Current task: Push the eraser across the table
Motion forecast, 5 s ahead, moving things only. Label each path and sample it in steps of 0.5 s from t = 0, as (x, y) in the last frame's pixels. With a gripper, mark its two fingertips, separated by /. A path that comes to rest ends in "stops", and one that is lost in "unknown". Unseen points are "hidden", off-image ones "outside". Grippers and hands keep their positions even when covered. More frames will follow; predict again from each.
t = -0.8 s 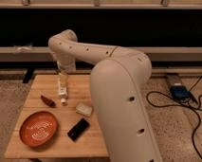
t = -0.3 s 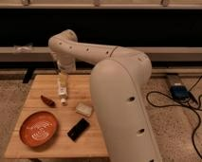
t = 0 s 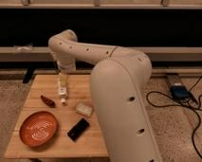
robot's right gripper: (73, 73)/(64, 89) (73, 73)/(64, 89) (73, 73)/(64, 89) (73, 73)/(64, 89) (73, 73)/(64, 89) (72, 74)/(64, 91) (67, 85)/(59, 104) (67, 103)/(58, 125) (63, 124)/(60, 136) (61, 139)/(61, 141) (64, 142)/(63, 144)

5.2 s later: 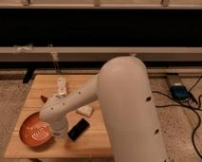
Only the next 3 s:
black eraser: (78, 130) (80, 129) (83, 126) (89, 123) (96, 118) (103, 114) (106, 112)
robot's right gripper: (64, 142)/(64, 145) (67, 137)/(67, 140) (71, 133)/(70, 135) (77, 130)/(76, 132) (85, 124)/(84, 126) (91, 119)/(90, 121) (96, 115)/(95, 116)

